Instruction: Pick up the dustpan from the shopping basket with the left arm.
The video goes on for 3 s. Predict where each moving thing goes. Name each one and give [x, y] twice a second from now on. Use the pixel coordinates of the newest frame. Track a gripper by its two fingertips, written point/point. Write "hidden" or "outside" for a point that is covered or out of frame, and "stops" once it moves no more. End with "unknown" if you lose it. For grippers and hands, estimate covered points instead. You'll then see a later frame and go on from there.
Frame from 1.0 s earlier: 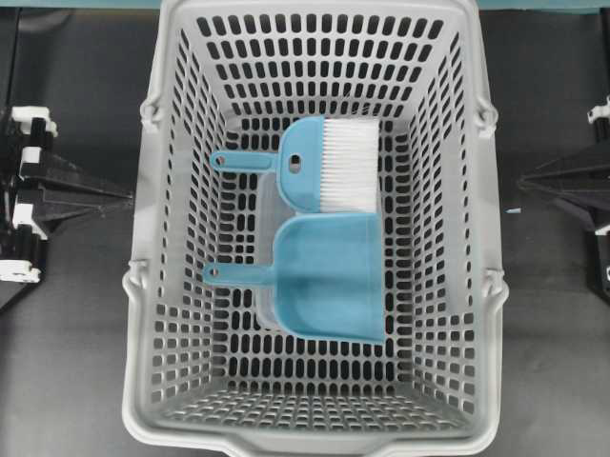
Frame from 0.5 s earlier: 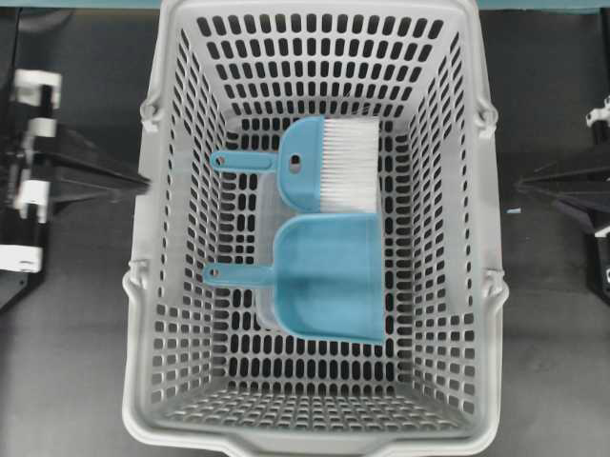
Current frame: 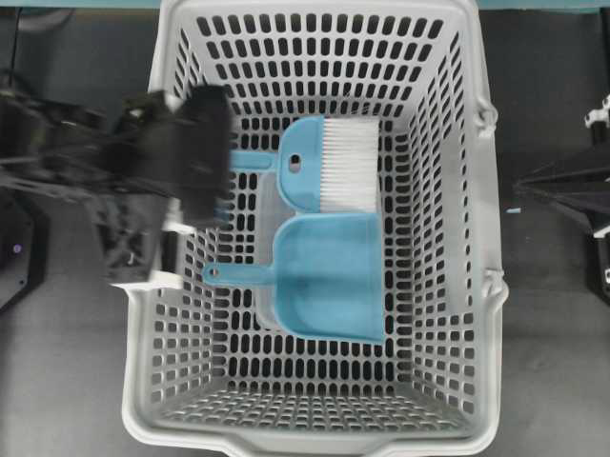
blue dustpan: [313, 277] [313, 277] [314, 269] [316, 255] [319, 241] [321, 232] [324, 224]
left gripper: [177, 171]/[170, 217] [223, 221]/[216, 273] [237, 237]/[232, 283] [229, 228]/[225, 262] [221, 220]/[219, 240] [220, 212]/[219, 230] [221, 205]/[220, 223]
right gripper: [515, 180]/[515, 186] [515, 182]/[515, 188] [517, 184]/[517, 189] [520, 185]/[520, 191] [523, 187]/[523, 193] [527, 187]/[527, 192] [531, 186]/[531, 191]

